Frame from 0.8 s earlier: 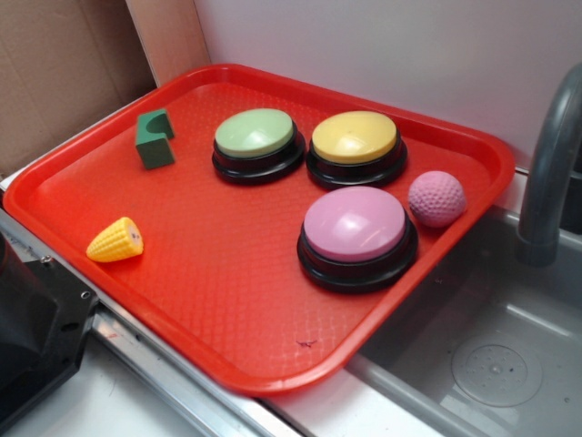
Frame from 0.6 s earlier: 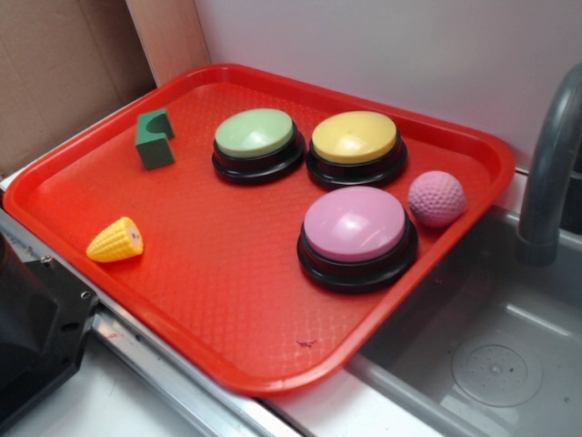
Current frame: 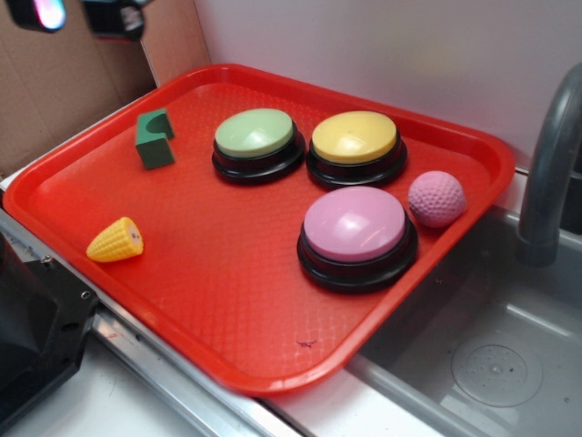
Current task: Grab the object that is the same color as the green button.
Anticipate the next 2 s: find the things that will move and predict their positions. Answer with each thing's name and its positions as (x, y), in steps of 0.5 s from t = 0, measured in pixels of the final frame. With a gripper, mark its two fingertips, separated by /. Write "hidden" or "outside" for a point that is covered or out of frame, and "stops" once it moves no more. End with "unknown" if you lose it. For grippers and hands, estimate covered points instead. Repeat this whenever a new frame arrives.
green arch block: (155, 139) (154, 137) (153, 125) (152, 114) (151, 106)
robot's right gripper: (65, 35)/(130, 42) (109, 84)/(171, 71) (131, 144)/(188, 133) (145, 155)/(191, 152) (108, 75)/(156, 69)

